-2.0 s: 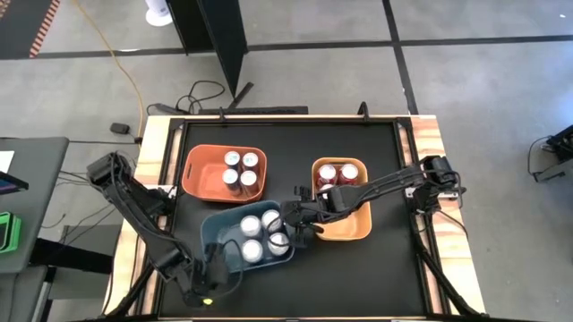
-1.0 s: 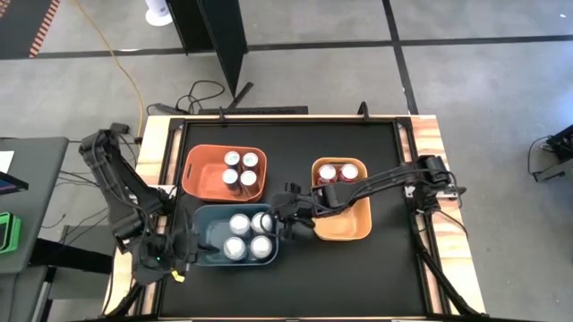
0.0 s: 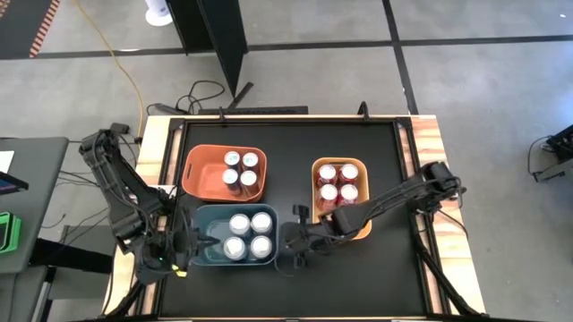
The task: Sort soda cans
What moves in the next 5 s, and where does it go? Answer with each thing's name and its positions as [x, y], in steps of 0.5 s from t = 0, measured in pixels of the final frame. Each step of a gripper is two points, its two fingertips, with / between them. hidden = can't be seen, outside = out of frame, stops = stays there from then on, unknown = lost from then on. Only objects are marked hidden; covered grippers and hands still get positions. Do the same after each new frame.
blue bin with cans: [235, 235] [230, 235] [221, 233] [218, 233] [218, 233] [215, 228] stops
left gripper: [184, 209]/[220, 241] [184, 209]/[220, 239] [184, 209]/[220, 238] [186, 218]/[214, 241] [189, 247]/[198, 252] [187, 246]/[194, 248] [189, 243]/[196, 245] [191, 241]/[197, 244] [177, 238]/[208, 263] [166, 235]/[202, 261] [158, 233]/[197, 259]
right gripper: [283, 239]/[284, 244] [273, 236]/[274, 242] [264, 231]/[265, 236] [267, 234]/[268, 239] [277, 246]/[278, 251] [277, 246]/[278, 251] [274, 236]/[275, 242] [270, 224]/[271, 230] [269, 190]/[270, 195] [267, 184]/[268, 190] [264, 179]/[265, 184]

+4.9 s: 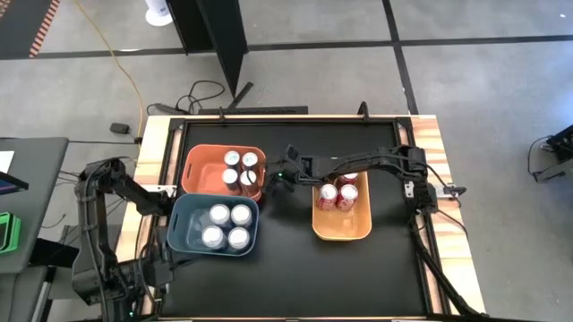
left gripper: [158, 233]/[197, 259] [158, 233]/[197, 259] [158, 233]/[197, 259] [158, 232]/[199, 259] [160, 230]/[203, 256] [164, 227]/[208, 251] [167, 225]/[214, 246] [176, 221]/[223, 241] [190, 217]/[235, 235] stops
right gripper: [265, 180]/[266, 185] [260, 174]/[261, 179] [268, 175]/[269, 181] [297, 176]/[298, 181] [317, 183]/[318, 188] [325, 196]/[327, 201] [333, 209]/[335, 213] [338, 223]/[341, 228] [341, 238]/[344, 244] [337, 238]/[341, 244] [333, 238]/[336, 243]

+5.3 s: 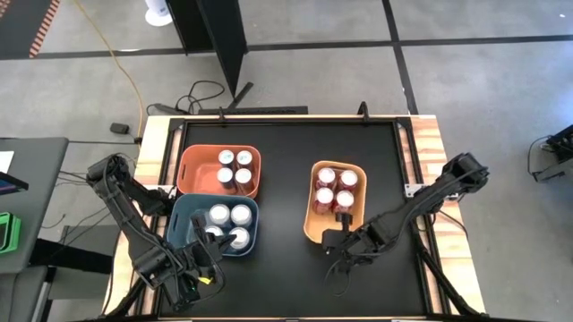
yellow bin with red cans: [335, 204] [322, 224] [310, 241] [303, 251] stops
left gripper: [192, 217]/[236, 235] [192, 217]/[236, 235] [192, 217]/[236, 235] [192, 217]/[236, 235] [194, 220]/[232, 236] [196, 228]/[222, 239] [200, 233]/[213, 239] [201, 234]/[212, 240] [203, 248]/[210, 250] [200, 252]/[205, 253] [198, 252]/[203, 253]
right gripper: [329, 241]/[332, 245] [315, 264]/[318, 268] [306, 280]/[308, 285] [300, 289]/[303, 294] [299, 286]/[302, 292] [295, 284]/[300, 292] [292, 281]/[298, 292] [295, 268]/[301, 280] [299, 237]/[303, 247] [297, 206]/[301, 210] [297, 207]/[301, 209]

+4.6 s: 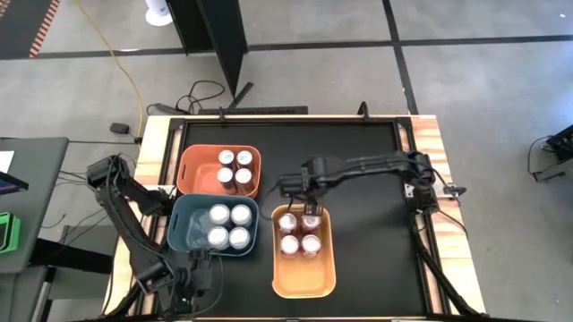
yellow bin with red cans: [303, 251] [301, 254] [296, 264] [293, 269] [291, 270] [291, 270] [291, 270] [288, 267] [279, 264] [274, 267] [270, 270]
left gripper: [199, 252]/[204, 253] [197, 251]/[203, 252] [209, 252]/[215, 254] [221, 259]/[230, 281] [231, 263]/[246, 305] [248, 264]/[260, 299] [257, 271]/[265, 299] [252, 275]/[255, 288] [240, 266]/[244, 274] [234, 259]/[240, 270] [229, 251]/[237, 265]
right gripper: [296, 200]/[301, 202] [297, 209]/[302, 210] [299, 221]/[304, 223] [300, 227]/[304, 229] [298, 228]/[303, 230] [298, 228]/[303, 230] [298, 228]/[303, 230] [299, 229]/[303, 231] [302, 234]/[306, 237] [301, 240]/[305, 243] [300, 245]/[303, 249]

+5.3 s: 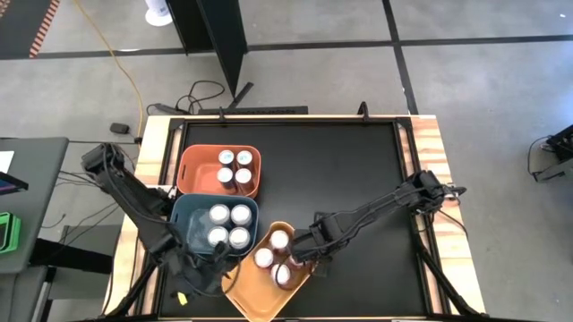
yellow bin with red cans: [267, 272] [261, 275] [256, 279] [251, 282] [250, 283] [245, 278] [241, 274] [237, 274] [233, 277] stops
left gripper: [226, 247]/[235, 263] [220, 253]/[227, 278] [215, 259]/[219, 292] [212, 265]/[215, 300] [216, 271]/[223, 281] [211, 263]/[218, 274] [205, 255]/[213, 267] [202, 257]/[210, 269] [199, 264]/[208, 275] stops
right gripper: [300, 248]/[303, 252] [296, 253]/[298, 257] [292, 258]/[294, 262] [288, 262]/[291, 266] [287, 260]/[290, 265] [287, 261]/[290, 265] [287, 261]/[289, 265] [285, 260]/[288, 265] [283, 259]/[286, 264] stops

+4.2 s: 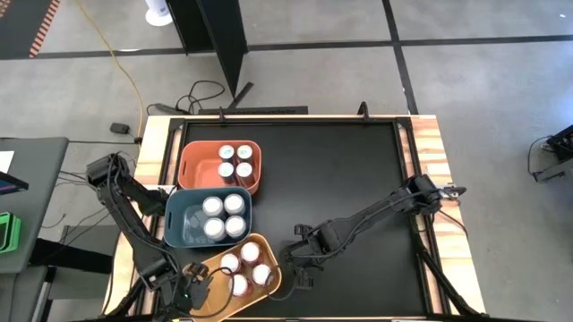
yellow bin with red cans: [231, 278] [231, 278] [232, 278] [232, 278] [232, 278] [228, 278] [223, 278] [219, 277] stops
left gripper: [198, 267]/[208, 277] [200, 265]/[209, 275] [201, 264]/[210, 273] [203, 263]/[211, 271] [195, 264]/[202, 271] [186, 264]/[193, 270] [177, 262]/[184, 268] [183, 283]/[190, 287] [196, 292]/[202, 295] [190, 284]/[196, 287] [183, 284]/[189, 288]
right gripper: [282, 259]/[285, 263] [280, 257]/[283, 262] [278, 256]/[281, 261] [277, 255]/[279, 259] [275, 256]/[278, 260] [271, 262]/[274, 266] [267, 270]/[269, 274] [262, 265]/[264, 270] [261, 264]/[263, 268] [268, 265]/[269, 269] [263, 268]/[265, 273]

